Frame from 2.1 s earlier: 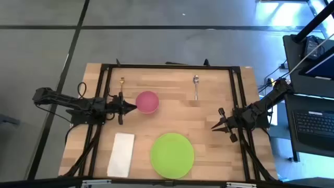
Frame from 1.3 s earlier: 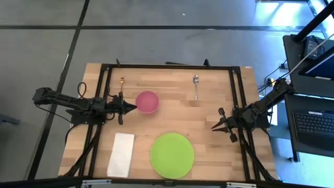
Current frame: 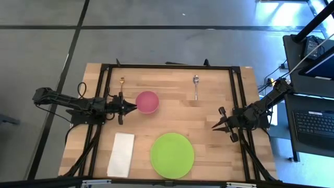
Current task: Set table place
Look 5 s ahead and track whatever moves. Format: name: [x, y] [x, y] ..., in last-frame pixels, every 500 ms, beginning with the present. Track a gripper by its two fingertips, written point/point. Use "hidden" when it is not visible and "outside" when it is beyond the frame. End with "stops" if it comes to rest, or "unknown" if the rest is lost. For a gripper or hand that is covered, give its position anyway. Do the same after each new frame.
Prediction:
robot's left gripper: [137, 106]/[137, 108] [137, 107]/[137, 107] [136, 104]/[136, 104] [132, 91]/[131, 91] [130, 87]/[130, 87] [129, 86]/[129, 86] [129, 86]/[129, 86] [133, 91]/[133, 91] [128, 85]/[125, 85] [123, 81]/[120, 83] [123, 83]/[121, 84]
robot's right gripper: [213, 130]/[212, 128] [220, 106]/[219, 106] [227, 96]/[226, 95] [229, 93]/[228, 92] [228, 91]/[227, 90] [228, 92]/[227, 91] [228, 92]/[227, 91] [226, 92]/[225, 92] [216, 101]/[216, 99] [199, 118]/[199, 114] [184, 134]/[185, 129]

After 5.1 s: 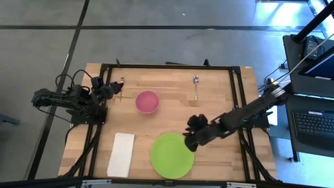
green plate: [172, 156] [172, 156] [172, 156] [172, 156] [172, 156] [173, 152] [175, 143] [176, 135] [175, 127] [171, 125] [169, 127]
robot's left gripper: [123, 85]/[121, 86] [124, 92]/[121, 93] [124, 93]/[120, 95] [124, 93]/[120, 95] [124, 91]/[121, 93] [124, 91]/[121, 93] [124, 90]/[121, 91] [124, 90]/[121, 91] [124, 90]/[121, 91] [126, 88]/[124, 90] [131, 90]/[129, 92]
robot's right gripper: [183, 135]/[186, 131] [186, 140]/[188, 138] [184, 137]/[186, 134] [183, 138]/[185, 136] [183, 139]/[184, 136] [181, 139]/[183, 137] [180, 140]/[180, 139] [177, 132]/[177, 132] [191, 114]/[191, 114] [186, 115]/[186, 115] [183, 117]/[183, 117]

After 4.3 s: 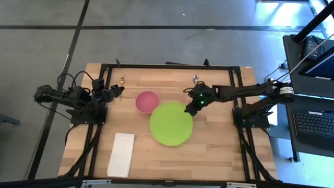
green plate: [171, 124] [170, 126] [168, 128] [166, 130] stops
pink bowl: [147, 102] [147, 102] [147, 102] [147, 102] [147, 102] [147, 102] [147, 102] [147, 102] [147, 102] [151, 109] [162, 121]
robot's left gripper: [124, 88]/[122, 89] [130, 91]/[128, 92] [133, 92]/[131, 93] [135, 93]/[133, 95] [141, 97]/[140, 98] [150, 100]/[153, 103] [159, 105]/[162, 107] [156, 107]/[159, 109] [154, 110]/[155, 111] [164, 115]/[164, 115] [174, 132]/[174, 132]
robot's right gripper: [184, 112]/[184, 112] [184, 117]/[184, 117] [182, 117]/[182, 117] [181, 117]/[182, 115] [180, 112]/[181, 111] [182, 102]/[182, 101] [182, 102]/[182, 101] [182, 102]/[182, 101] [182, 102]/[182, 101] [182, 102]/[183, 101] [189, 91]/[188, 90]

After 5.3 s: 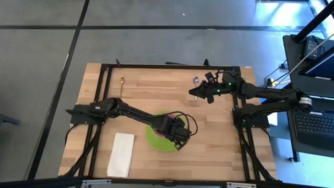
gold fork: [122, 88] [122, 88] [122, 88] [122, 88] [122, 88] [122, 88] [122, 88] [122, 88] [122, 88] [126, 88] [129, 87]
robot's left gripper: [174, 136]/[174, 136] [173, 138]/[174, 139] [173, 137]/[175, 140] [161, 120]/[164, 123] [145, 86]/[149, 89] [116, 78]/[121, 78] [118, 88]/[122, 88] [121, 87]/[125, 87] [120, 88]/[122, 88] [121, 90]/[122, 90] [124, 90]/[125, 90]
robot's right gripper: [189, 93]/[189, 91] [189, 93]/[189, 91] [189, 94]/[189, 92] [193, 97]/[192, 95] [197, 95]/[195, 94] [195, 92]/[195, 90] stops

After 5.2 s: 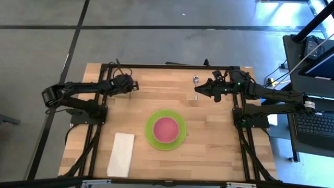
gold fork: [130, 87] [141, 82] [149, 78] [148, 78] [146, 79] [145, 79] [145, 79] [145, 79] [145, 79] [153, 73] [172, 76]
robot's left gripper: [131, 87]/[132, 87] [151, 79]/[151, 79] [151, 79]/[151, 79] [146, 78]/[146, 78] [146, 80]/[145, 80] [146, 80]/[145, 80] [146, 80]/[145, 80] [146, 81]/[145, 81] [146, 81]/[144, 82] [145, 79]/[141, 81] [139, 76]/[134, 79]
robot's right gripper: [195, 90]/[194, 89] [194, 86]/[194, 85] [182, 84]/[181, 83] [161, 92]/[159, 91] [151, 91]/[149, 90] [149, 93]/[147, 92] [145, 90]/[143, 89] [145, 91]/[144, 90] [144, 91]/[144, 90] [152, 83]/[152, 83] [179, 84]/[179, 84]

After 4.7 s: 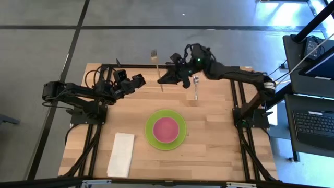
gold fork: [158, 70] [182, 80] [200, 93] [198, 113] [195, 120] [194, 122] [193, 123] [191, 126] [191, 128] [190, 130] [189, 131]
robot's left gripper: [143, 78]/[138, 81] [136, 75]/[131, 78] [136, 74]/[131, 76] [139, 73]/[135, 75] [141, 76]/[137, 78] stops
robot's right gripper: [159, 82]/[158, 82] [192, 86]/[192, 85] [198, 106]/[198, 106] [196, 120]/[196, 120] [193, 129]/[193, 129] [193, 130]/[193, 130] [191, 131]/[191, 132] [190, 133]/[190, 133] [190, 136]/[190, 136] stops

